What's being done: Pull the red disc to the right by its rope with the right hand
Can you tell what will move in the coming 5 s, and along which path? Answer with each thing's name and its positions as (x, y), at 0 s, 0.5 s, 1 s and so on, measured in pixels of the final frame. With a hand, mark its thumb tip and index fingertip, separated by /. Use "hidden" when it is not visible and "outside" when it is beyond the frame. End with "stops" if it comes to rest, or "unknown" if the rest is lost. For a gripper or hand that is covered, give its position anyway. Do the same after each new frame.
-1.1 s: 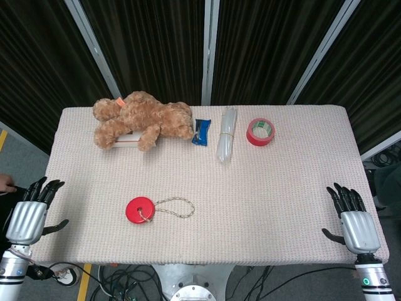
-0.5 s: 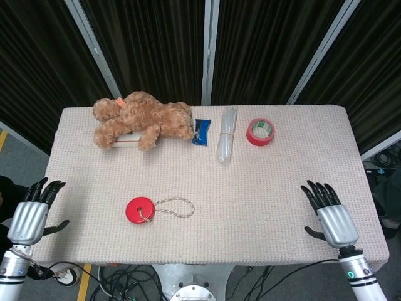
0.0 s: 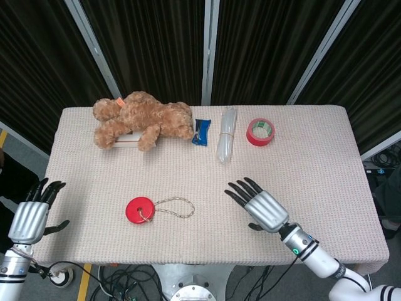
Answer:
red disc with rope: (140, 210) (140, 210) (140, 210) (140, 210) (145, 209) (153, 208) (180, 203) (248, 195) (277, 194) (287, 194) (287, 194)
left robot hand: (70, 221)/(65, 183) (66, 221)/(61, 183) (64, 221)/(59, 183) (63, 221)/(58, 183) (62, 222)/(57, 184) (62, 222)/(57, 184) (64, 222)/(59, 184) stops
right robot hand: (249, 224)/(225, 191) (219, 233)/(187, 207) (210, 234)/(180, 210) (208, 233)/(179, 209) (206, 224)/(187, 206) (206, 210)/(200, 204) (261, 193)/(260, 188) (341, 188)/(341, 183) (372, 187)/(371, 181) (345, 183)/(345, 177) (287, 186)/(285, 179)

